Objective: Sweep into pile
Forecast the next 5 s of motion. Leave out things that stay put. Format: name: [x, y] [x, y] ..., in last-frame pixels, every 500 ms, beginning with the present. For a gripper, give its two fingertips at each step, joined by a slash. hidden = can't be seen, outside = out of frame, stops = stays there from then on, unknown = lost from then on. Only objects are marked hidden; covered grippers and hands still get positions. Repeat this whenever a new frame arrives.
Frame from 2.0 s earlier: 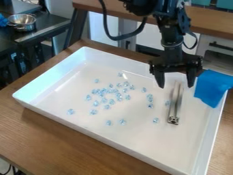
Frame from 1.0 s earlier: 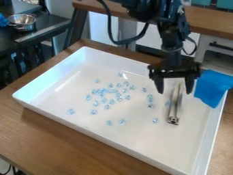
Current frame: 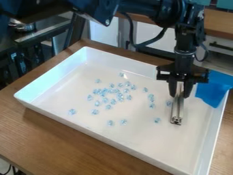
silver metal bar: [178, 103] [161, 104] [145, 105] [110, 102] [75, 100] [62, 94] [88, 85] [128, 79] [140, 82] [137, 86] [130, 85]
light blue beads: [116, 98] [114, 98] [112, 98] [95, 98] [78, 97] [69, 94] stops
black robot gripper: [173, 97]/[186, 98] [157, 98]/[169, 98] [141, 98]/[153, 99] [106, 95]/[118, 95] [70, 92]/[82, 92] [57, 87]/[69, 86] [82, 78]/[94, 76] [121, 73]/[133, 71] [133, 77]/[145, 75] [130, 81]/[141, 80] [124, 81]/[135, 79]

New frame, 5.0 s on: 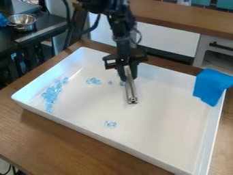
silver metal bar: [130, 85] [111, 84] [96, 90] [87, 98] [72, 106] [71, 106] [113, 86] [140, 105] [131, 121] [120, 122] [112, 118]
light blue beads: [67, 94] [65, 94] [62, 95] [58, 102] [53, 106] [46, 109] [46, 109] [46, 109] [46, 109] [46, 108] [46, 102]
white plastic tray: [130, 105] [129, 105] [130, 106] [130, 109] [131, 110] [131, 110] [131, 110] [131, 110] [131, 110] [131, 110] [130, 106]
black robot gripper: [124, 81]/[135, 79] [104, 80]/[115, 77] [88, 84]/[98, 81] [78, 91]/[87, 88] [62, 99]/[72, 96] [61, 101]/[72, 98] [103, 79]/[115, 76] [132, 97]/[144, 95] [125, 111]/[138, 112] [114, 115]/[127, 115] [107, 110]/[119, 112]

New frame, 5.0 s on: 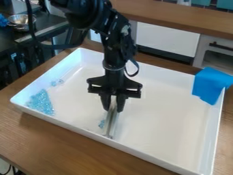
silver metal bar: [112, 118] [96, 110] [92, 105] [89, 99] [89, 95] [89, 94] [91, 92] [98, 89] [96, 86] [92, 86] [79, 85]
light blue beads: [46, 102] [46, 95] [47, 90] [47, 85] [48, 82] stops
white plastic tray: [130, 106] [128, 102] [126, 99] [124, 95] [122, 93] stops
blue tape: [211, 84] [210, 84] [209, 82] [208, 80] stops
black robot gripper: [107, 110]/[119, 112] [94, 101]/[105, 105] [91, 95]/[101, 100] [89, 90]/[98, 95] [86, 86]/[96, 90] [85, 85]/[95, 88] [88, 83]/[97, 86] [94, 79]/[104, 82] [94, 77]/[103, 79] [89, 76]/[98, 79] [77, 75]/[86, 79]

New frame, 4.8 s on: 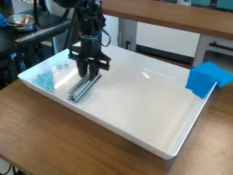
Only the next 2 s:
silver metal bar: [85, 87] [70, 82] [90, 73] [125, 68] [158, 77]
black robot gripper: [82, 77]/[91, 80] [68, 72]/[78, 76] [87, 65]/[98, 68] [119, 62]/[131, 62] [151, 69]/[162, 70]

